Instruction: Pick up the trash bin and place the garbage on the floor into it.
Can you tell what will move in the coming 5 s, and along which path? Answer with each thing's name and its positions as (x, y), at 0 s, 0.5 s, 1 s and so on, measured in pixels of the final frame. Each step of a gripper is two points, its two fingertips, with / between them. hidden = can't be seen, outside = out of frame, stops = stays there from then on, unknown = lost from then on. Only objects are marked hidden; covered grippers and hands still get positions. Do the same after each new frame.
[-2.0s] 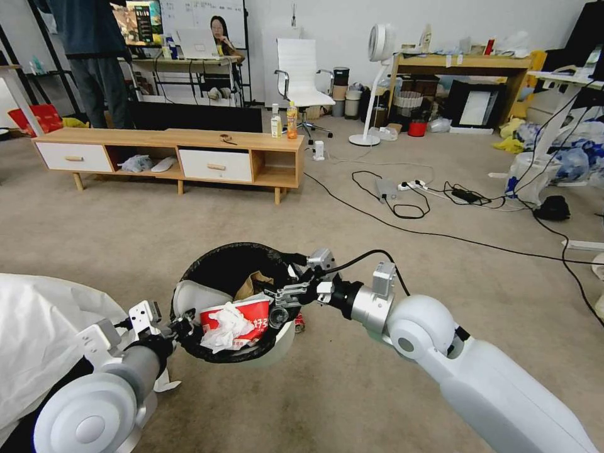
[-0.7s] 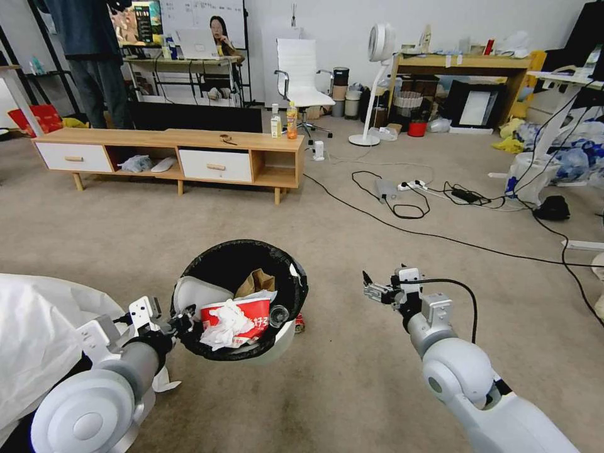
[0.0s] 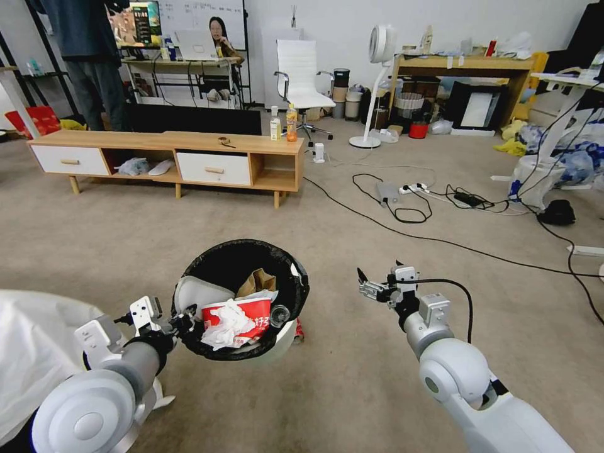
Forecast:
crushed red soda can: (296, 328) (295, 350) (295, 359) (294, 368) (293, 377) stops
robot's right gripper: (398, 264)/(359, 271) (398, 263)/(359, 269) (396, 262)/(357, 268) (397, 264)/(358, 271) (395, 264)/(356, 270) (368, 299)/(332, 305) (326, 345)/(292, 355) (322, 358)/(291, 367) (316, 368)/(286, 376) (318, 366)/(289, 375) (320, 368)/(292, 378)

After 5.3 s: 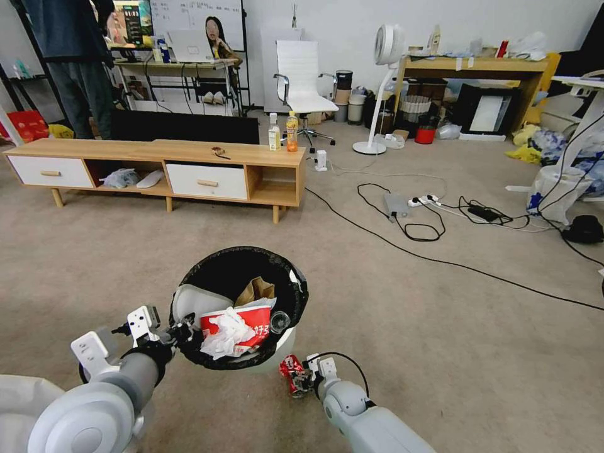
crushed red soda can: (293, 377) (293, 377) (293, 377) (293, 377) (293, 376) (292, 373) (303, 346) (332, 300) (323, 249) (284, 196) (234, 227)
robot's right gripper: (316, 369)/(295, 376) (304, 364)/(298, 366) (308, 363)/(291, 369) (312, 362)/(284, 373) (310, 369)/(284, 381) (304, 375)/(291, 381) (307, 353)/(297, 357) (340, 300)/(330, 302) (363, 241)/(351, 242) (309, 186)/(295, 191) (237, 222)/(225, 233)

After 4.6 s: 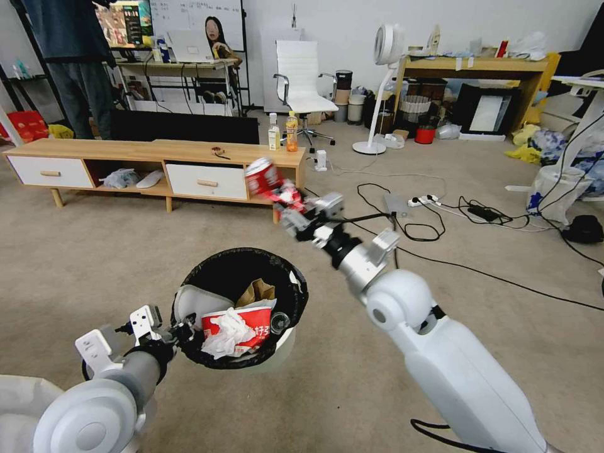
crushed red soda can: (277, 186) (223, 237) (243, 265) (239, 275) (235, 286) (233, 291) (233, 290) (236, 285) stops
robot's left gripper: (190, 318)/(192, 317) (191, 318)/(193, 318) (192, 318)/(193, 317) (192, 318)/(194, 317) (191, 316)/(193, 315) (191, 316)/(193, 315) (190, 316)/(192, 315) (192, 309)/(193, 308) (195, 307)/(197, 306) (196, 304)/(198, 303) (186, 293)/(188, 293)
robot's right gripper: (294, 186)/(280, 192) (232, 239)/(220, 250) (251, 262)/(240, 272) (257, 257)/(238, 274) (261, 248)/(229, 276) (283, 222)/(249, 248) (356, 176)/(319, 196) (481, 199)/(435, 197) (530, 231)/(476, 225) (562, 265)/(504, 256) (550, 301)/(493, 289)

